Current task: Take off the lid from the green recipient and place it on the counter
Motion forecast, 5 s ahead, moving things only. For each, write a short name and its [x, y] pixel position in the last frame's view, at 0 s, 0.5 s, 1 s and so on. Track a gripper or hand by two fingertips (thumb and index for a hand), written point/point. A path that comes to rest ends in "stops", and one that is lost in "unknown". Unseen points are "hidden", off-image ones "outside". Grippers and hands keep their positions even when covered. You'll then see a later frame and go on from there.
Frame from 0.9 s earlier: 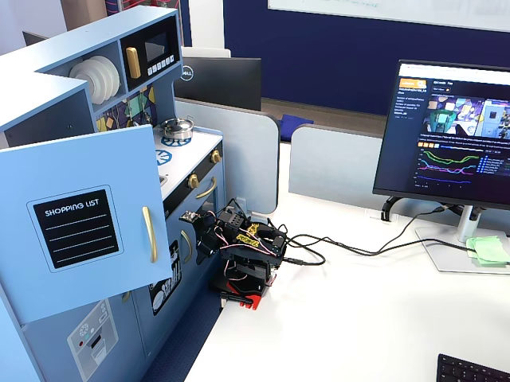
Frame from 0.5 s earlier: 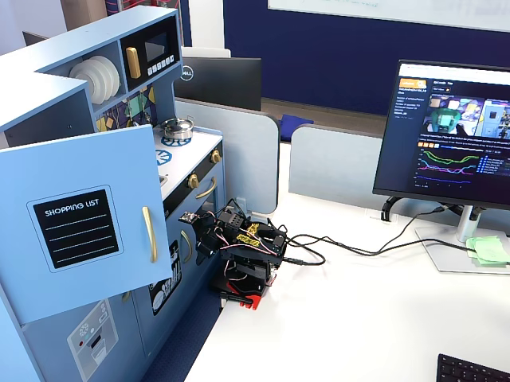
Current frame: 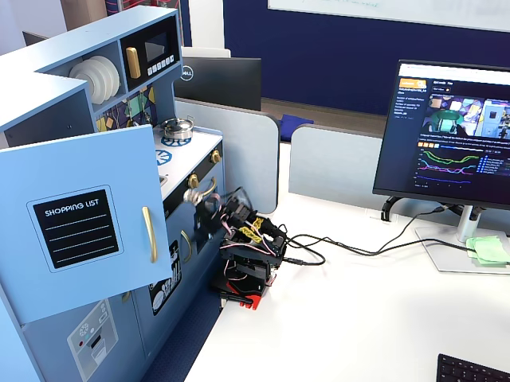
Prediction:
green lid: hidden hidden hidden hidden hidden hidden hidden [164, 125] [165, 145] [169, 157] [169, 159]
black robot gripper: [195, 247]/[194, 241] [166, 185]/[174, 177] [149, 169]/[157, 160] [137, 165]/[143, 156] [137, 166]/[143, 158] [139, 166]/[143, 162] [145, 158]/[148, 155] [166, 135]/[170, 132] [172, 148]/[177, 145] [173, 159]/[178, 155] [169, 154]/[181, 150]
human hand: outside outside outside outside outside outside outside outside [508, 311]/[493, 290] [502, 328]/[491, 295] outside

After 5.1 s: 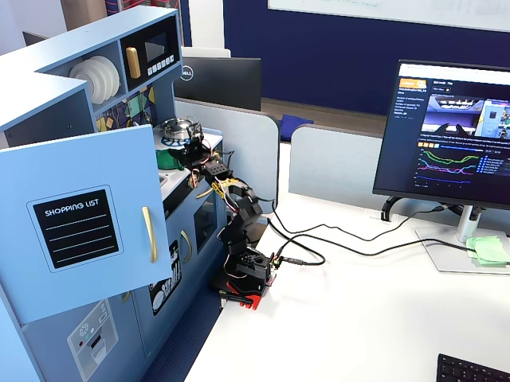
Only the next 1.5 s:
black robot gripper: [168, 153]/[182, 149] [188, 201]/[194, 196] [186, 251]/[188, 247] [199, 266]/[198, 263]

